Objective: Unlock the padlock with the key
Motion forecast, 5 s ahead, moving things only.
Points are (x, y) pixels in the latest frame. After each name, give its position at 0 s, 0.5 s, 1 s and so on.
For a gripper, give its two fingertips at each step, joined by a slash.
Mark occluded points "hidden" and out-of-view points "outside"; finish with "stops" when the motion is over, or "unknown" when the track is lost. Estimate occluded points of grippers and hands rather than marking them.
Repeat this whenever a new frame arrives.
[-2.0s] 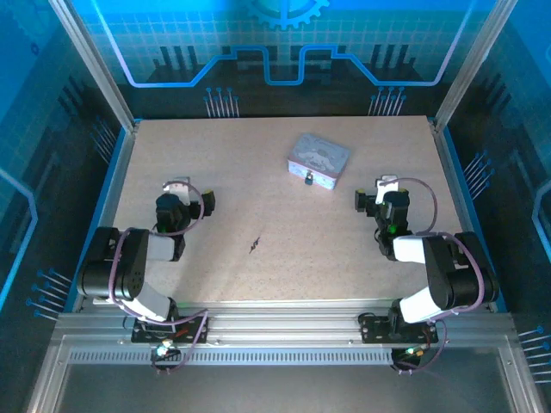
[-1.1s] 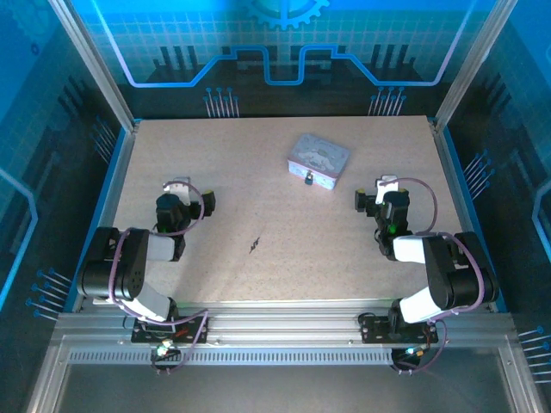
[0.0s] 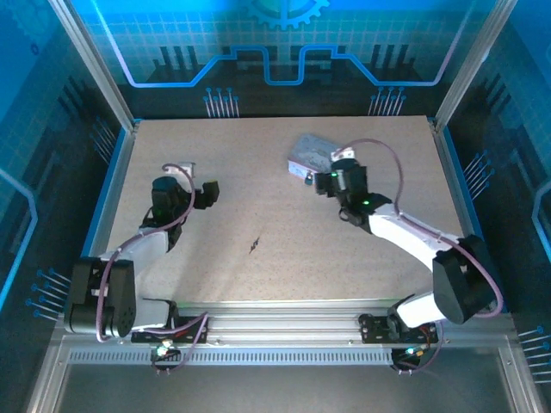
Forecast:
robot's left gripper: (190, 181)/(214, 182) (239, 213)/(252, 218) (249, 237)/(258, 240) (250, 242)/(256, 243) (254, 241)/(254, 241) stops
robot's right gripper: (324, 174)/(353, 170) (290, 209)/(311, 206) (308, 228)/(329, 229) (306, 231)/(326, 233) (303, 231)/(323, 234) (294, 234)/(309, 239) (280, 246)/(288, 249) (269, 245)/(275, 249) (262, 242)/(268, 248) (261, 240)/(265, 246) (261, 245)/(267, 252)

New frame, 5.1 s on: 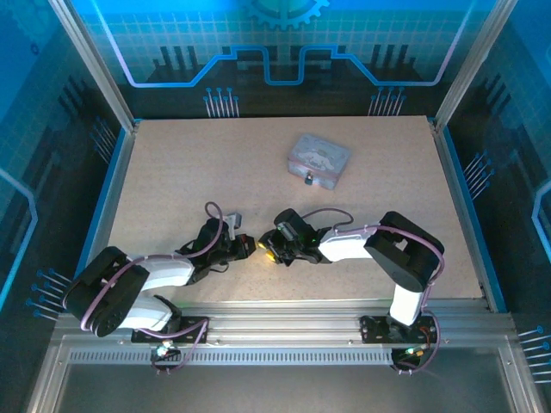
small keys on a ring: (257, 246) hidden (260, 238) (266, 234) (267, 236) (269, 234) stops
robot's left gripper: (255, 243)/(255, 243) (254, 246)/(254, 246) (260, 233)/(260, 233) (266, 230)/(266, 230) (268, 231)/(268, 232) (269, 230)/(269, 230) (267, 227)/(267, 227) stops
robot's right gripper: (261, 244)/(267, 252) (264, 244)/(270, 252) (298, 219)/(307, 222) (288, 239)/(302, 224) (275, 240)/(283, 225) (269, 238)/(276, 224) (267, 243)/(273, 230) (269, 238)/(274, 227) stops

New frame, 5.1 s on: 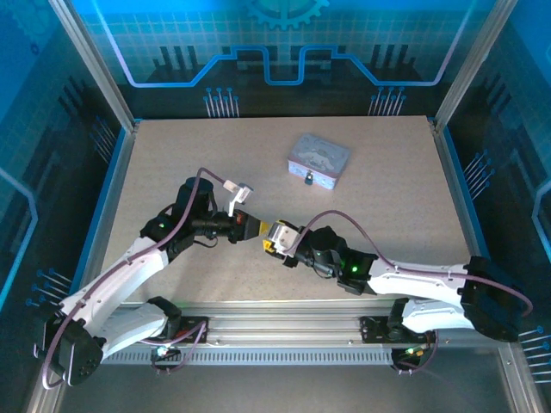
robot's right gripper: (266, 239)/(272, 227) (263, 235)/(269, 223) (264, 234)/(270, 223) (264, 238)/(270, 227) (264, 237)/(270, 227) (264, 237)/(268, 227) (265, 235)/(269, 226) (265, 235)/(270, 225) (264, 235)/(269, 224) (264, 233)/(269, 225) (266, 228)/(266, 228)

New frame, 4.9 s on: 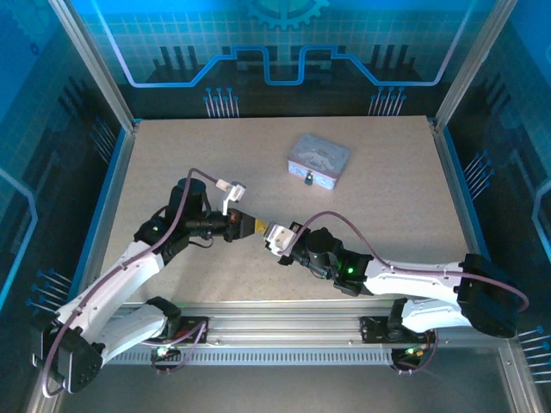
small keys on a ring: (263, 229) (260, 229) (257, 230) (254, 229) hidden hidden hidden (261, 208) (262, 208) (266, 207) (271, 206)
robot's left gripper: (262, 224)/(262, 224) (251, 221)/(258, 224) (254, 227)/(258, 225) (251, 227)/(254, 225) (252, 224)/(252, 224) (252, 223)/(252, 223) (254, 215)/(254, 215) (258, 205)/(258, 205) (260, 206)/(260, 206) (260, 205)/(260, 205) (250, 207)/(256, 216)
robot's right gripper: (266, 228)/(266, 228) (266, 225)/(266, 225) (262, 228)/(262, 228) (257, 224)/(257, 224) (257, 223)/(257, 223) (258, 227)/(263, 211) (301, 199)/(313, 190) (279, 202)/(286, 200) (270, 202)/(275, 201) (264, 201)/(264, 201) (272, 200)/(272, 200)

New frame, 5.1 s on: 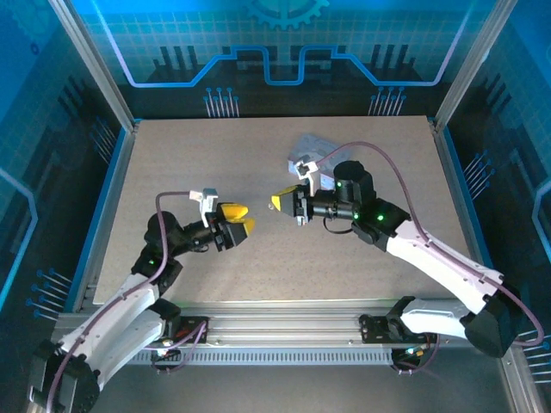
small keys on a ring: (272, 206) (271, 211) (271, 220) (267, 216) (267, 217) (268, 216) (264, 220) (257, 226) (252, 230) stops
light blue tin box: (319, 161) (319, 161) (319, 161) (319, 161) (319, 161) (319, 161) (319, 161) (319, 161) (319, 161) (316, 163) (310, 170)
small padlock: (309, 178) hidden hidden (309, 178) (309, 178) (309, 178) (309, 178) (309, 178) (309, 179) (308, 181) (302, 188)
robot's left gripper: (247, 209)/(254, 220) (251, 211)/(258, 222) (254, 212)/(259, 222) (264, 212)/(266, 218) (266, 212)/(266, 216) (266, 212)/(266, 212) (255, 215)/(255, 215) (250, 226)/(250, 226) (249, 229)/(249, 229) stops
robot's right gripper: (274, 198)/(274, 198) (274, 204)/(274, 204) (270, 210)/(270, 210) (267, 205)/(267, 205) (267, 202)/(267, 202) (267, 202)/(267, 201) (288, 188)/(305, 185) (290, 179)/(306, 178) (315, 131)/(331, 134) (310, 133)/(324, 136) (305, 147)/(318, 148)

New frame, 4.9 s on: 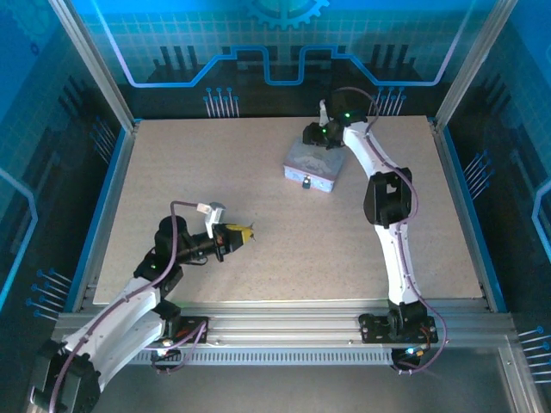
small keys on a ring: (252, 231) (251, 237) (250, 240) (239, 241) (237, 243) (235, 246) (234, 247) (235, 248) (241, 250) (254, 251) (264, 246)
light blue tin box: (314, 164) (295, 194) (281, 207) (280, 208) (280, 207) (281, 206) (281, 203) (280, 200) (279, 199) (281, 199) (285, 197)
small padlock: (307, 182) (285, 212) (276, 230) (275, 231) hidden hidden hidden hidden hidden hidden hidden
robot's left gripper: (249, 231)/(249, 231) (247, 236)/(247, 236) (246, 239)/(246, 239) (236, 241)/(236, 241) (232, 247)/(232, 247) (230, 248)/(230, 248) (230, 248)/(230, 248) (231, 248)/(231, 248) (234, 249)/(234, 249) (252, 252)/(252, 252) (267, 245)/(267, 245)
robot's right gripper: (305, 142)/(318, 144) (288, 172)/(299, 171) (268, 188)/(280, 183) (270, 213)/(289, 207) (263, 244)/(282, 242) (268, 237)/(283, 238) (269, 227)/(283, 228) (276, 224)/(282, 224) (270, 225)/(275, 224) (272, 220)/(277, 220) (281, 216)/(285, 217)

